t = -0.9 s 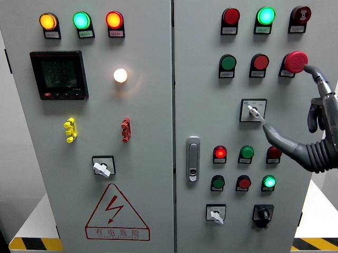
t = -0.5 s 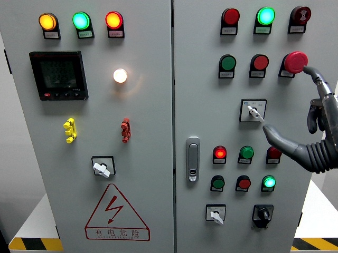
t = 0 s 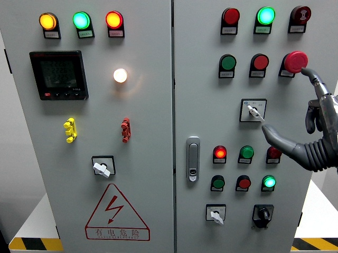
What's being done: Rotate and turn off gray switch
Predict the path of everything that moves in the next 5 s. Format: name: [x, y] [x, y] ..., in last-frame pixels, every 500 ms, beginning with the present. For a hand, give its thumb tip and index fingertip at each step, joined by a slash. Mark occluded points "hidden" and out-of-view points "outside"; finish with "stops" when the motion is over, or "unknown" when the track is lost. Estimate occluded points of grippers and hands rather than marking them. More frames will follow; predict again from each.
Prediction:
robot hand: [264, 126]/[302, 70] [259, 120]/[285, 95] [250, 121]/[274, 113] [243, 121]/[267, 116] [240, 122]/[264, 118] [237, 121]/[261, 118] [242, 115]/[260, 119] [245, 112]/[259, 119] [248, 109]/[259, 119] [253, 108]/[262, 119] [259, 108]/[268, 114]

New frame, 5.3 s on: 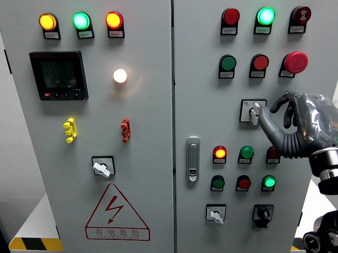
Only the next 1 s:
robot hand: [262, 108]/[271, 111] [260, 116]/[282, 100] [263, 123]/[295, 87]

